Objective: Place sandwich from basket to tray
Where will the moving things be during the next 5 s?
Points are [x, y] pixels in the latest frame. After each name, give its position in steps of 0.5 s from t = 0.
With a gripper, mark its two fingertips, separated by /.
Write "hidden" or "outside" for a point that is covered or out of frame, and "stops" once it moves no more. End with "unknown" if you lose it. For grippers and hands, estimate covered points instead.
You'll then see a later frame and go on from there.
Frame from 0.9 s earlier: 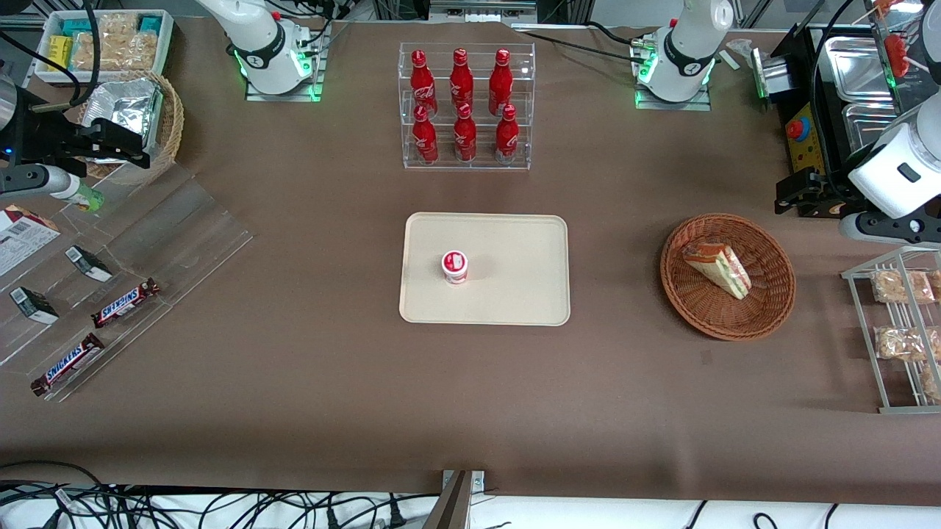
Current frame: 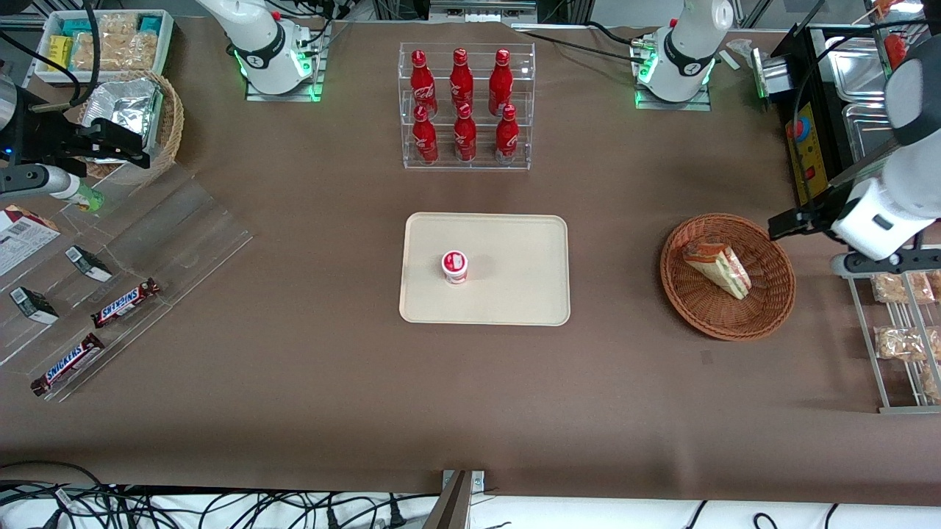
wrapped triangular sandwich: [719, 269] [719, 269] [719, 269] [719, 269] [719, 269] [719, 269] [719, 269] [726, 269] [747, 270] [732, 268] [662, 254]
gripper: [773, 235]/[827, 231] [739, 256]/[779, 237] [723, 260]/[753, 233] [715, 269]/[740, 240] [704, 274]/[729, 246] [706, 273]/[730, 245] [711, 271]/[729, 250] [723, 267]/[731, 257] [744, 265]/[751, 259] [743, 260]/[752, 255] [653, 240]/[663, 239]

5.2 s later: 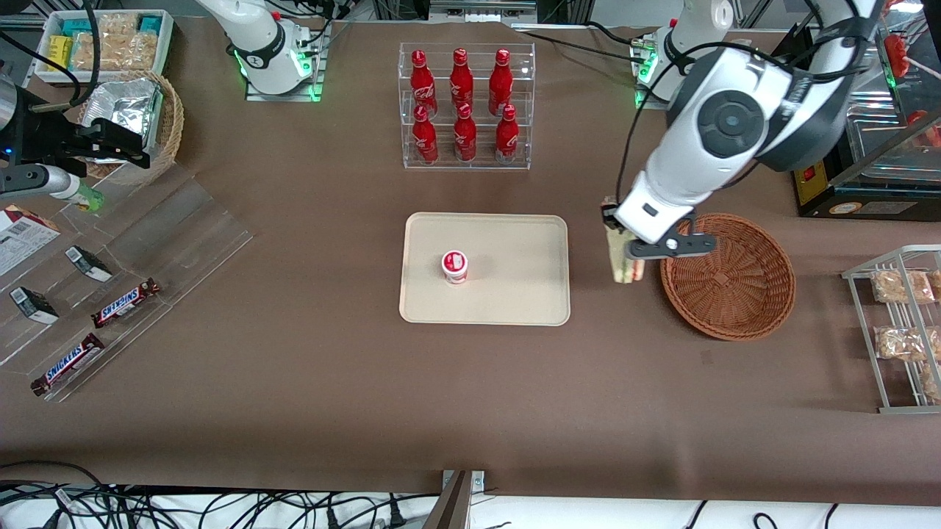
wrapped triangular sandwich: [625, 245] [567, 252] [540, 263] stops
gripper: [621, 230]/[631, 230] [560, 233]/[569, 233] [535, 250]/[544, 251] [528, 251]/[536, 251] [523, 256]/[545, 255] [515, 257]/[548, 255] [518, 260]/[560, 253] [569, 274]/[615, 256] [632, 270]/[679, 246] [726, 245]/[777, 227] [786, 200]/[846, 199]

